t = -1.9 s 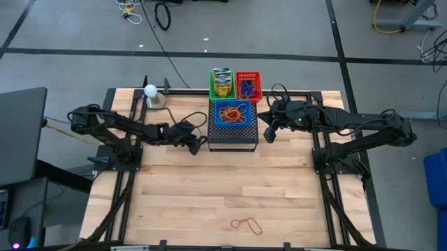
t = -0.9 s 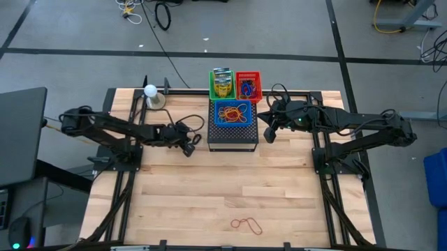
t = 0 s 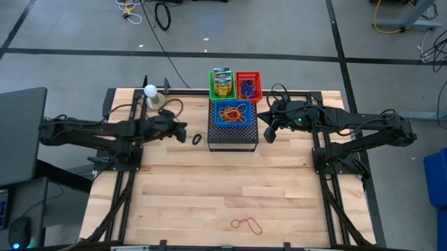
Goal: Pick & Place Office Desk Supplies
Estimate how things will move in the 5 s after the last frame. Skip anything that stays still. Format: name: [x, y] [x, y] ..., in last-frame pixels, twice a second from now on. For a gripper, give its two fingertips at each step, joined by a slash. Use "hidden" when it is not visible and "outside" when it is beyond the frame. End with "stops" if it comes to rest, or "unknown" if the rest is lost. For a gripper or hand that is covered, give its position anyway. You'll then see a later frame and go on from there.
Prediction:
black hair tie: [197, 139] [197, 139] [197, 139] [197, 139] hidden [197, 138] [199, 130] [201, 117] [207, 118] [210, 119] [212, 120]
robot's left gripper: [187, 125]/[188, 125] [189, 108]/[189, 108] [201, 112]/[201, 112] [190, 135]/[193, 136] [191, 138]/[196, 141] [191, 138]/[192, 138] [187, 129]/[188, 129] [198, 117]/[198, 117] [204, 118]/[205, 118] [209, 121]/[210, 121] [210, 121]/[211, 122]
robot's right gripper: [257, 115]/[258, 115] [249, 114]/[249, 113] [232, 117]/[234, 114] [231, 120]/[235, 115] [231, 120]/[235, 115] [231, 120]/[235, 115] [232, 120]/[236, 115] [229, 118]/[233, 114] [215, 120]/[218, 117] [212, 119]/[214, 117] [212, 118]/[213, 117]

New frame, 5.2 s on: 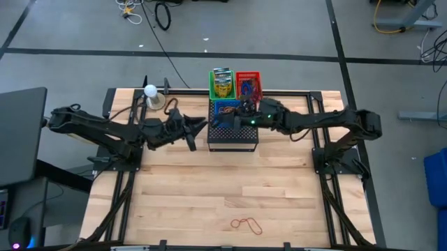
black hair tie: [213, 121] [237, 94] [246, 86] stops
robot's left gripper: [206, 118]/[208, 121] [194, 120]/[196, 122] [197, 125]/[197, 125] [197, 126]/[197, 126] [195, 136]/[195, 136] stops
robot's right gripper: [214, 116]/[215, 115] [248, 79]/[249, 79] [247, 82]/[252, 81] [258, 86]/[262, 83] [259, 137]/[259, 136] [242, 188]/[242, 188] [244, 221]/[244, 217] [245, 222]/[246, 216] [245, 222]/[245, 219] [240, 195]/[240, 195] [244, 186]/[244, 186]

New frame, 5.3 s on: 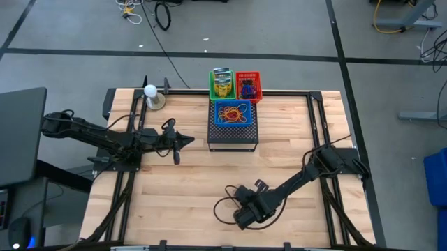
robot's left gripper: [195, 139]/[195, 139] [195, 139]/[195, 139] [195, 140]/[195, 140] [195, 140]/[195, 140] [194, 137]/[194, 137] [192, 132]/[192, 132] [191, 130]/[191, 130] [188, 132]/[188, 132] [187, 127]/[187, 128] stops
robot's right gripper: [244, 198]/[245, 197] [242, 200]/[247, 193] [241, 203]/[247, 191] [241, 198]/[245, 189] [244, 194]/[244, 194] [231, 169]/[231, 169] [229, 101]/[229, 101] [236, 114]/[237, 112] [238, 106]/[242, 97] [254, 111]/[255, 110] [280, 102]/[281, 101]

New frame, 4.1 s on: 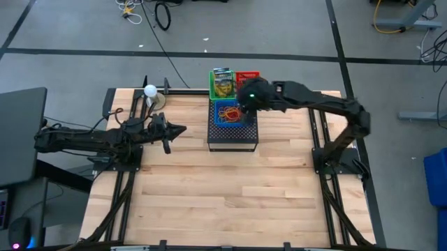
robot's left gripper: [187, 127]/[187, 128] [187, 128]/[187, 129] [187, 128]/[187, 129] [182, 134]/[182, 135] [174, 131]/[174, 132] [170, 129]/[170, 130] [173, 132]/[173, 133] [174, 133]/[174, 134] [174, 130]/[175, 131] stops
robot's right gripper: [240, 106]/[243, 98] [260, 110]/[260, 109] [279, 107]/[280, 106] [274, 127]/[274, 127] [280, 131]/[280, 131] [281, 130]/[281, 130] [280, 132]/[280, 132] [280, 128]/[281, 127] stops

